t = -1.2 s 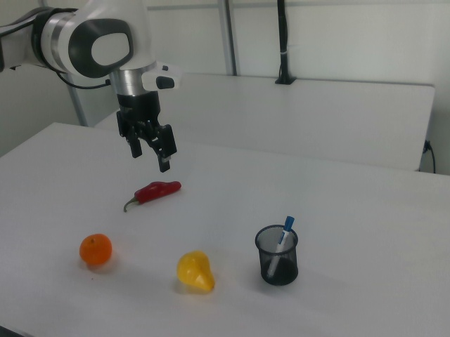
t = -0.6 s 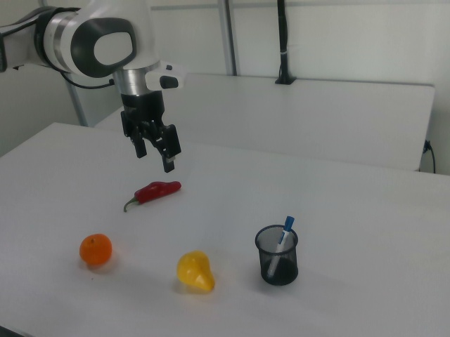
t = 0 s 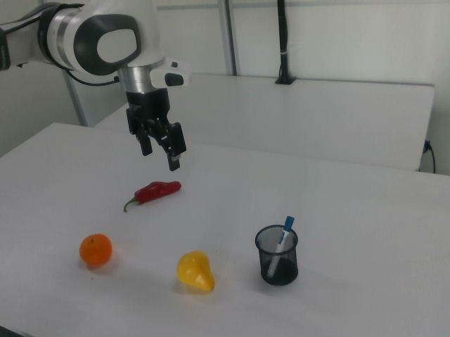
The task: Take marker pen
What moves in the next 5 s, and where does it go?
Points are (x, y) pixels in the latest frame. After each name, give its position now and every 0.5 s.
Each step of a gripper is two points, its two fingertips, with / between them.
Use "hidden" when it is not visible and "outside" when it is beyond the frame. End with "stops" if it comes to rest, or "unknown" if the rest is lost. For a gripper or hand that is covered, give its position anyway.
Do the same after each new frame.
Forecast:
blue and white marker pen: (281, 246) (281, 246) (281, 246) (281, 246) (281, 246) (280, 242) (278, 221) (275, 199) (257, 185) (204, 186) (159, 191)
gripper: (175, 168)/(150, 155) (196, 162)/(172, 148) (255, 182)/(232, 165) (293, 208)/(269, 190) (302, 230)/(281, 213) (300, 224)/(293, 219) (300, 220)/(296, 217) (304, 180)/(299, 177) (278, 154)/(273, 150) (211, 159)/(206, 156) (178, 168)/(173, 165)

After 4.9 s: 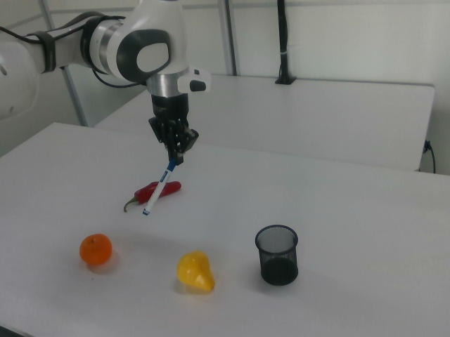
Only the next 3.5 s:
blue and white marker pen: (160, 187) (155, 206) (150, 226) (145, 244) (147, 247) stops
gripper: (180, 163)/(175, 161) (173, 188)/(168, 186) (166, 212)/(161, 210) (163, 222)/(158, 221) (170, 225)/(158, 222) (187, 203)/(162, 198) (191, 180)/(165, 171) (175, 184)/(148, 173)

